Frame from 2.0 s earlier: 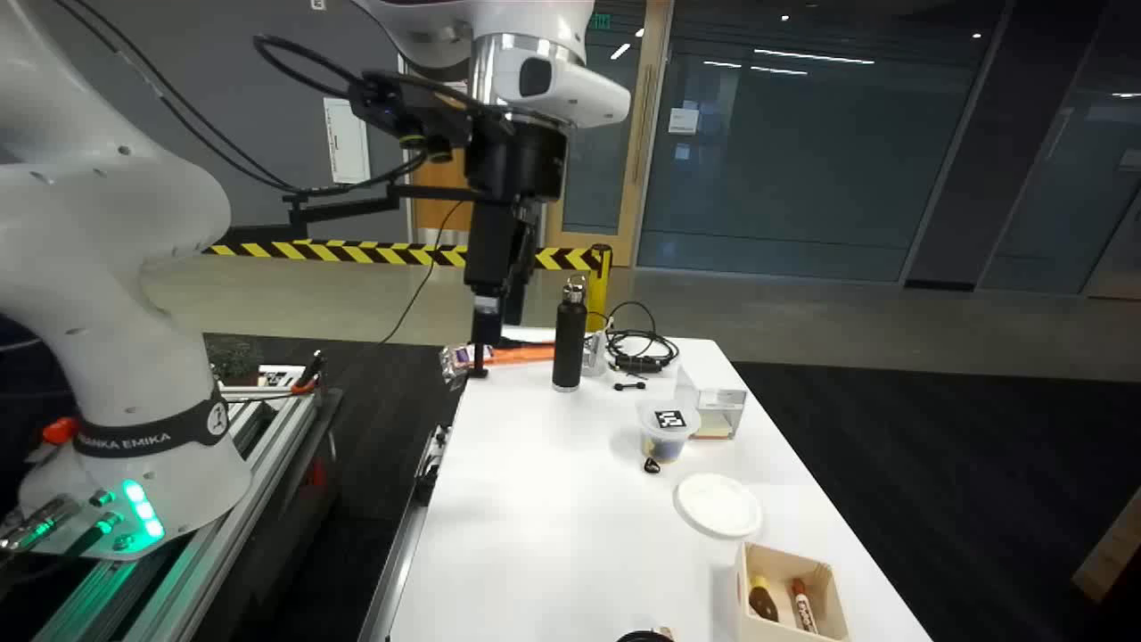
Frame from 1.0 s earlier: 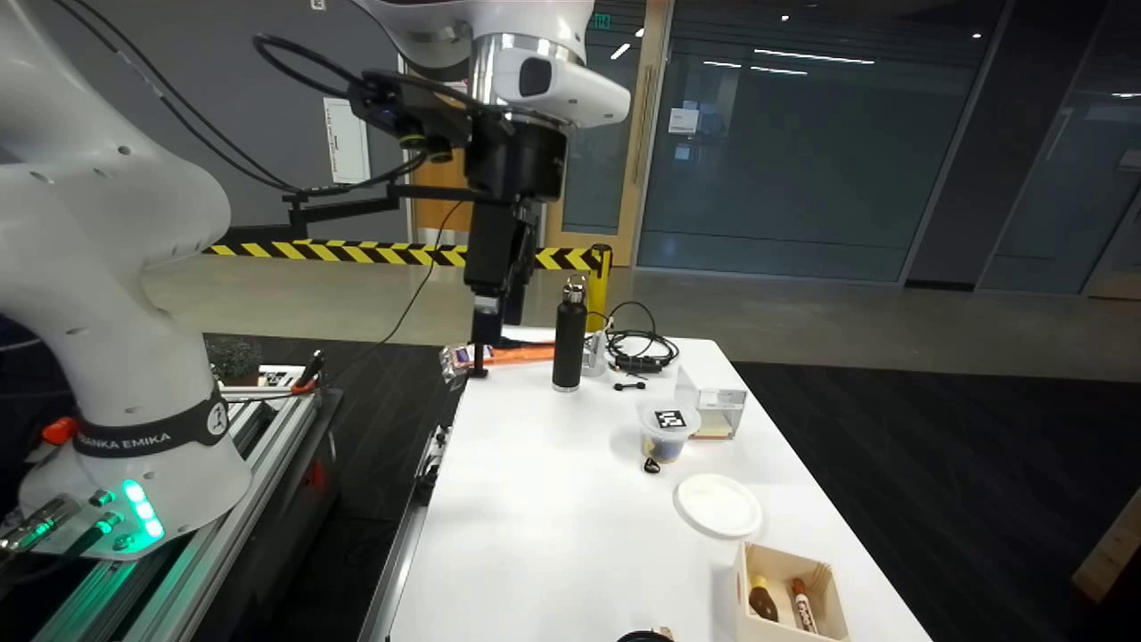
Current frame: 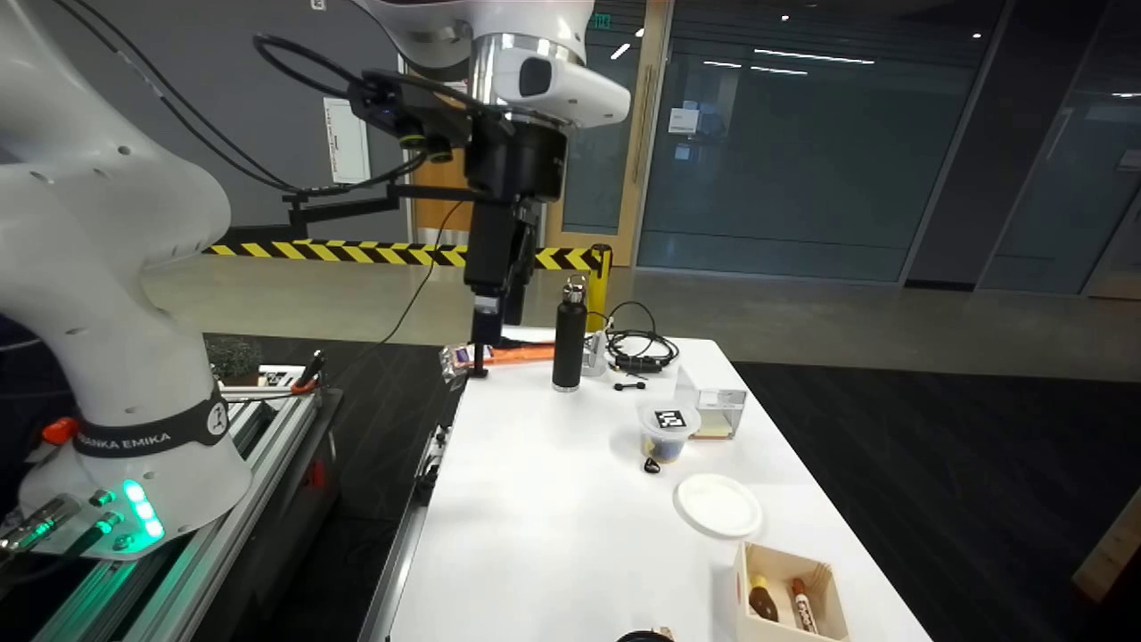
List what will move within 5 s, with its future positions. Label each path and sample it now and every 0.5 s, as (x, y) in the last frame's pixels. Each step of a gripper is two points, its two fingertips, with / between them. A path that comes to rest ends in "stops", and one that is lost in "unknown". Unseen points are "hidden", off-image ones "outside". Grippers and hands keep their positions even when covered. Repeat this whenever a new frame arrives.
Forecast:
gripper: (488, 342)/(511, 326) (488, 342)/(511, 326) (488, 342)/(511, 326) (488, 342)/(511, 326) (501, 337)/(520, 321) (603, 278)/(590, 271) (684, 269)/(648, 263) (712, 307)/(674, 296) (709, 319)/(672, 308) (712, 313)/(676, 303) (701, 326)/(666, 314)

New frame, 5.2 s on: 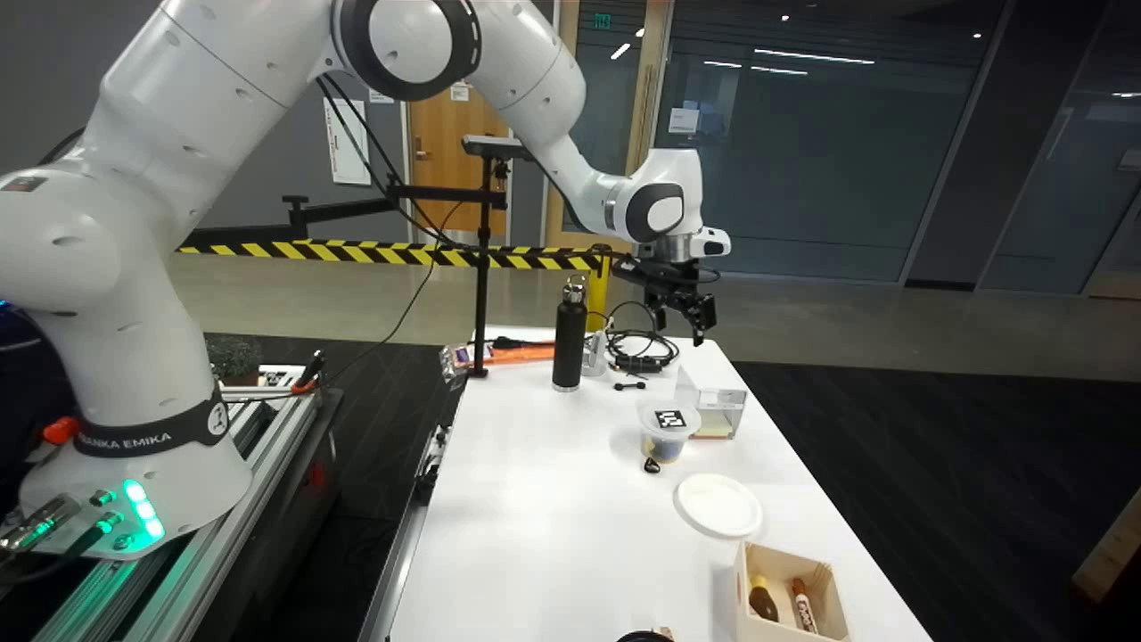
gripper: (699, 344)/(665, 329) (686, 388)/(657, 365) (694, 420)/(670, 391) (694, 424)/(669, 395) (683, 434)/(660, 403) (684, 439)/(661, 407) (681, 442)/(658, 410) (688, 445)/(664, 414) (702, 448)/(677, 418) (722, 462)/(693, 433) (716, 452)/(686, 426)

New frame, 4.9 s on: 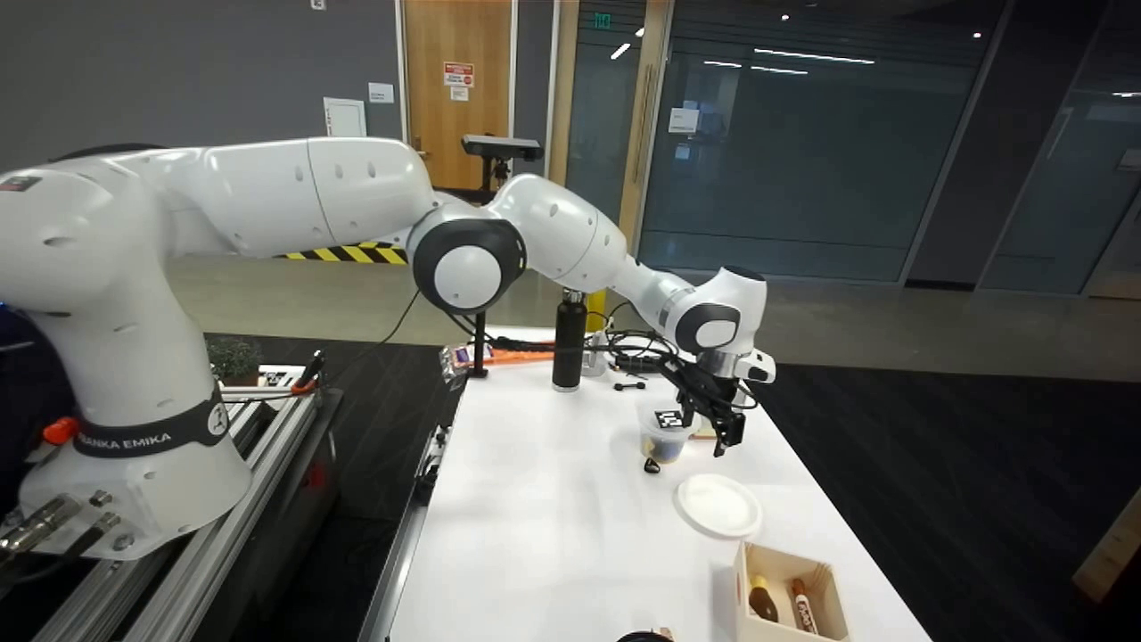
clear lid with marker tag: (669, 417) (671, 420) (674, 423) (675, 425) (672, 426) (681, 424) (708, 437) (719, 460) (704, 473) (710, 486) (710, 496)
gripper: (719, 456)/(689, 429) (713, 452)/(683, 427) (706, 453)/(684, 434) (697, 445)/(691, 440) (695, 444)/(693, 443) (704, 435)/(702, 433) (732, 452)/(730, 450) (745, 481)/(743, 478) (726, 492)/(724, 490) (730, 508)/(728, 504) (744, 498)/(728, 476)

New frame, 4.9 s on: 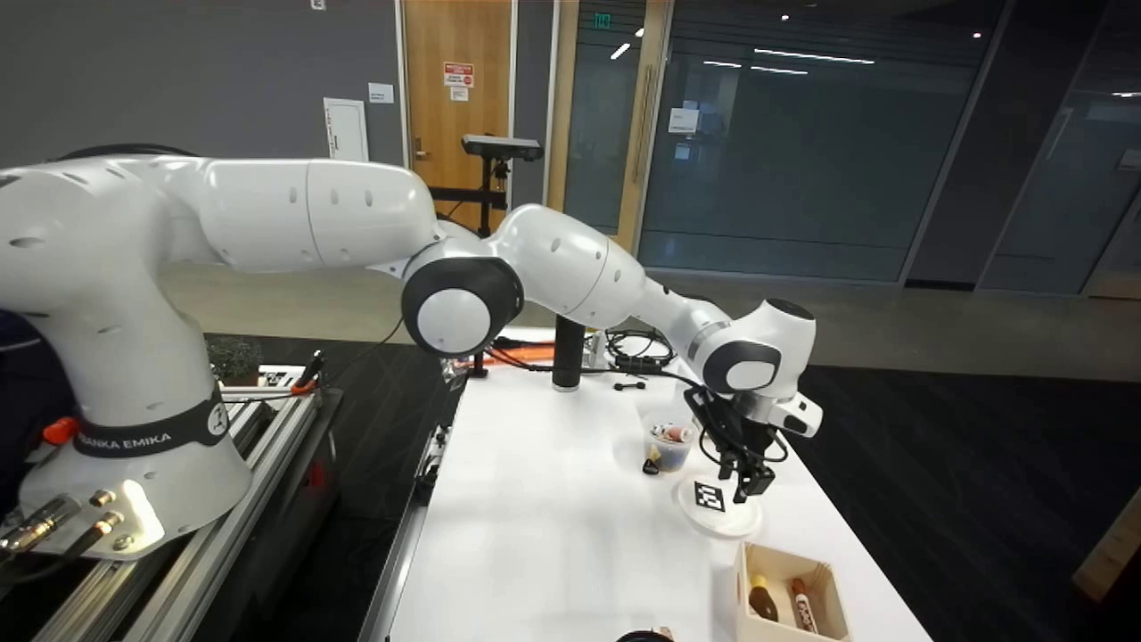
gripper: (739, 504)/(725, 483) (747, 457)/(720, 428) (736, 447)/(708, 421) (733, 442)/(704, 416) (725, 440)/(695, 415) (718, 430)/(688, 407) (708, 423)/(680, 401) (696, 430)/(671, 407) (678, 439)/(654, 415) (673, 441)/(650, 416) (668, 428)/(647, 403)

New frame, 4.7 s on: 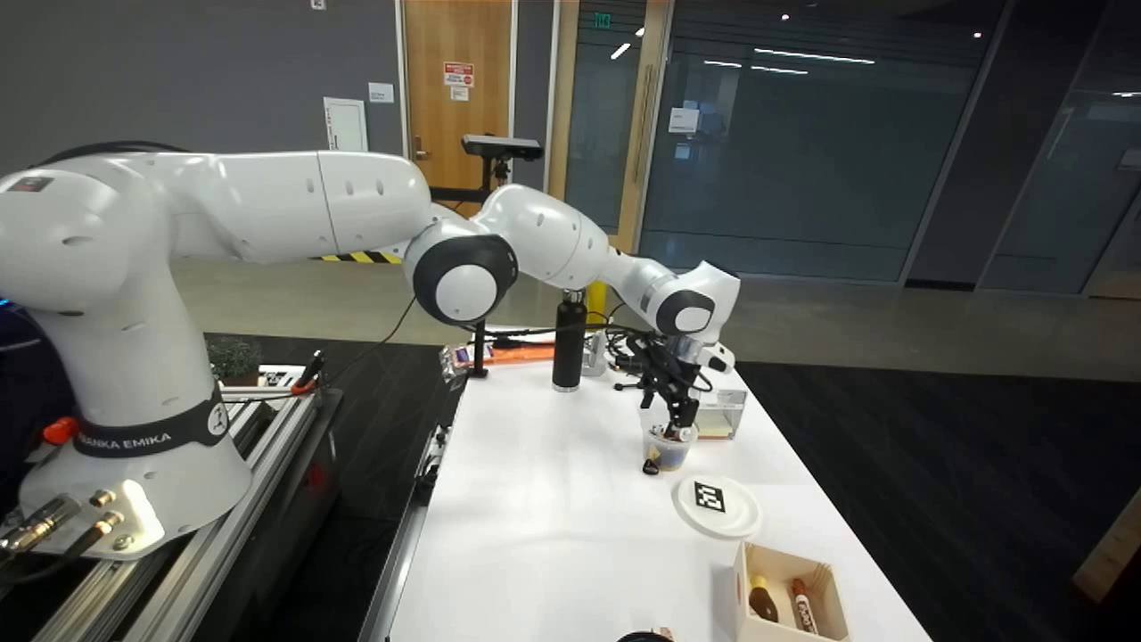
gripper: (669, 437)/(647, 411) (667, 420)/(651, 401) (668, 420)/(660, 411) (673, 434)/(661, 418) (662, 436)/(651, 422) (651, 437)/(640, 422) (642, 433)/(638, 428) (645, 434)/(643, 431) (654, 439)/(639, 419) (659, 442)/(636, 412) (651, 437)/(637, 419)

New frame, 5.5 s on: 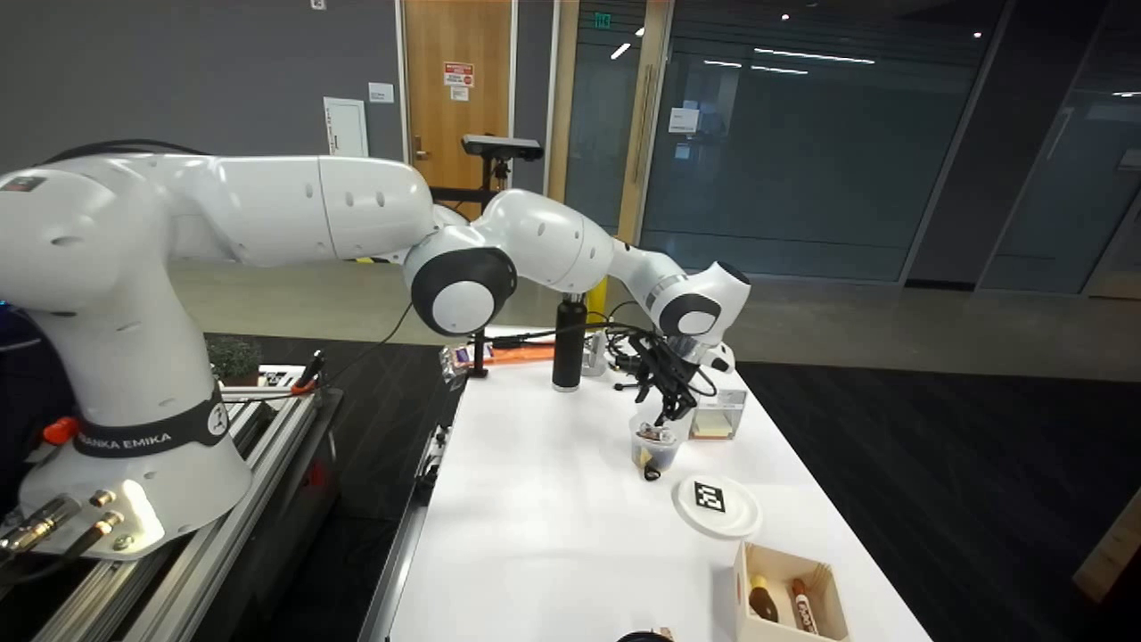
clear plastic cup with colorful contents: (656, 442) (656, 442) (656, 442) (656, 442) (656, 442) (655, 442) (648, 435) (638, 423) stops
gripper: (658, 426)/(641, 405) (666, 423)/(653, 408) (667, 434)/(653, 416) (667, 433)/(653, 415) (674, 434)/(658, 415) (672, 443)/(656, 423) (662, 442)/(645, 422) (644, 429)/(628, 411) (635, 424)/(633, 422) (640, 421)/(640, 420) (664, 400)/(664, 400)

